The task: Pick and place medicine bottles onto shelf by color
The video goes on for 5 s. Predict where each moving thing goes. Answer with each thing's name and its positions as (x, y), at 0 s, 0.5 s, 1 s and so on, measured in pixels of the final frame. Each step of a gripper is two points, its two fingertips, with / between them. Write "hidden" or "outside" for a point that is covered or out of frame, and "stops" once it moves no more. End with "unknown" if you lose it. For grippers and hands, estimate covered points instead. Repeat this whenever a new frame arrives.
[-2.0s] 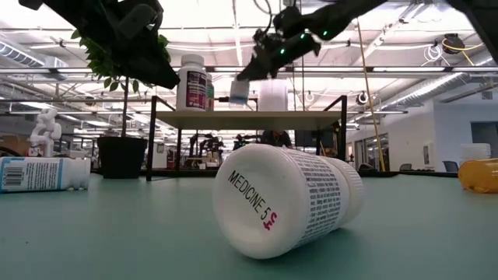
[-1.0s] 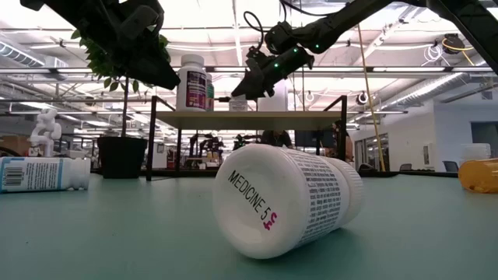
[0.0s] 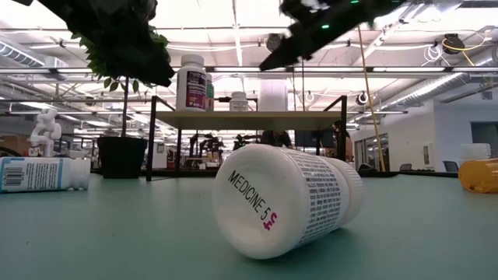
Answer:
white bottle with blue barcode label: (42, 174) (42, 174) (42, 174) (42, 174) (42, 174) (42, 174) (42, 174) (42, 174) (42, 174) (42, 174) (68, 168)
robot's left gripper: (172, 85)/(175, 77) (168, 81)/(173, 70) (122, 73)/(120, 58) (98, 111)/(99, 102) (111, 115)/(108, 110) (123, 115)/(123, 110) (115, 119)/(114, 114) (98, 131)/(95, 122) (55, 142)/(49, 133) (34, 175)/(27, 179) (52, 171)/(44, 176)
robot's right gripper: (264, 65)/(269, 65) (309, 58)/(306, 70) (294, 57)/(286, 73) (285, 57)/(276, 71) (291, 82)/(282, 95) (291, 82)/(282, 96) (291, 82)/(282, 96) (291, 82)/(282, 96) (291, 82)/(282, 96) (291, 82)/(282, 96) (287, 70)/(280, 90)

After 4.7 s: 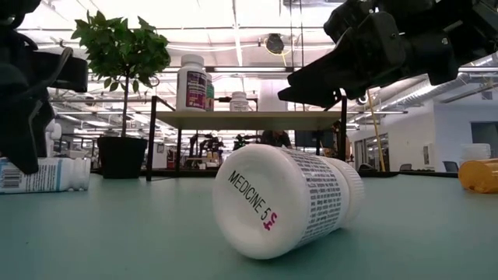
white bottle with blue barcode label: (42, 174) (85, 163) (139, 136) (205, 76) (220, 73) (228, 73) (233, 60) (244, 56) (238, 93) (240, 98) (240, 100)
robot's left gripper: (36, 176)/(26, 180) (68, 167)/(61, 173) (143, 136)/(142, 135) (200, 89)/(206, 87) (218, 71)/(230, 73) (221, 70)/(233, 73) (204, 70)/(218, 71) (189, 85)/(201, 84) (190, 90)/(202, 90) (191, 93)/(203, 92) (188, 95)/(201, 95)
robot's right gripper: (291, 82)/(282, 96) (282, 68)/(279, 92) (277, 42)/(276, 77) (235, 38)/(240, 76) (230, 38)/(244, 70) (233, 49)/(241, 65) (231, 36)/(237, 47) (240, 42)/(241, 45) (237, 83)/(237, 84) (238, 88)/(238, 88) (240, 84)/(241, 84)

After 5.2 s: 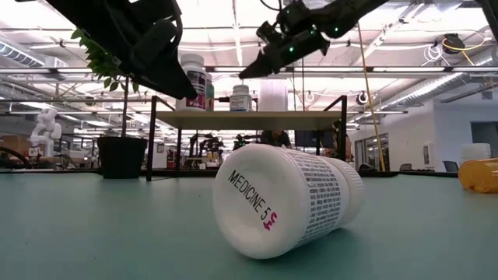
robot's left gripper: (186, 98)/(198, 98) (183, 102)/(195, 101) (186, 104)/(198, 104) (185, 105)/(197, 107) (183, 106)/(195, 108) (180, 110)/(192, 112) stops
robot's right gripper: (241, 72)/(242, 73) (251, 78)/(255, 77) (259, 90)/(262, 90) (246, 105)/(247, 105) (252, 106)/(254, 106) (244, 109)/(245, 109) (237, 87)/(238, 86) (225, 70)/(227, 70) (219, 74)/(220, 74) (212, 82)/(213, 81) (213, 79)/(214, 79)

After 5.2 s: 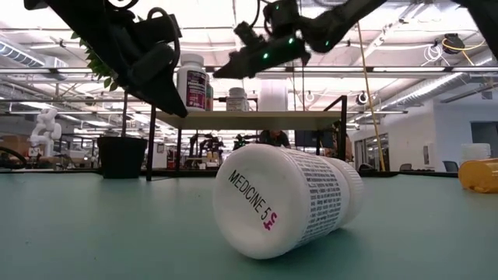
white and blue melatonin bottle: hidden hidden hidden hidden hidden hidden hidden hidden (5, 151) (99, 146) (138, 146)
robot's left gripper: (176, 113)/(188, 116) (170, 121)/(180, 123) (176, 118)/(187, 118) (165, 120)/(166, 115) (5, 76)/outside outside outside outside outside (125, 120)/(111, 116) (151, 119)/(141, 114)
robot's right gripper: (217, 72)/(218, 72) (261, 65)/(261, 65) (286, 70)/(285, 73) (281, 56)/(278, 62) (274, 68)/(270, 75) (276, 68)/(272, 75) (276, 68)/(272, 75) (276, 68)/(272, 76) (246, 60)/(242, 70) (209, 84)/(206, 97) (210, 88)/(207, 101)

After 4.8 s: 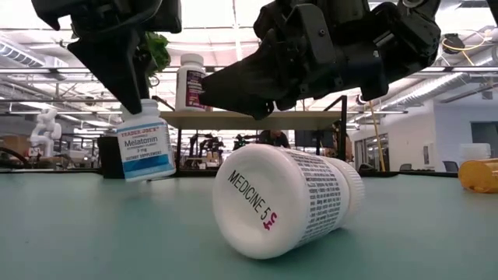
white and blue melatonin bottle: (145, 142) (124, 154) (125, 154) (126, 155) (117, 174) (114, 180) (115, 180) (126, 180) (133, 180) (134, 180) (157, 148)
robot's left gripper: (149, 119)/(141, 115) (166, 113)/(156, 104) (151, 89)/(138, 73) (132, 79)/(130, 77) (134, 56)/(137, 51) (132, 56)/(142, 45) (131, 122)/(156, 94) (107, 173)/(153, 142) (128, 182)/(174, 154) (121, 207)/(159, 188) (146, 182)/(175, 168)
robot's right gripper: (210, 89)/(207, 101) (210, 89)/(207, 101) (198, 88)/(196, 102) (149, 58)/(148, 78) (130, 136)/(130, 142) (139, 128)/(144, 135) (227, 92)/(229, 100) (267, 80)/(267, 90) (267, 78)/(266, 89) (268, 81)/(268, 93) (255, 75)/(258, 99)

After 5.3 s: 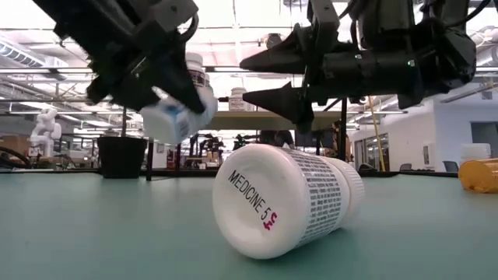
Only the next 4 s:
white and blue melatonin bottle: (180, 115) (222, 68) (223, 65) (225, 66) (228, 69) (231, 71) (237, 73) (243, 75) (248, 77)
robot's left gripper: (180, 126)/(202, 115) (220, 70)/(241, 66) (223, 64)/(244, 62) (225, 64)/(246, 61) (224, 65)/(245, 62) (225, 77)/(245, 77) (205, 76)/(222, 71) (188, 87)/(204, 86) (193, 86)/(210, 86)
robot's right gripper: (245, 68)/(248, 98) (233, 39)/(235, 72) (231, 47)/(234, 64) (231, 42)/(234, 64) (233, 42)/(238, 63) (233, 55)/(238, 66) (249, 53)/(252, 59) (251, 57)/(254, 59) (239, 74)/(242, 77)

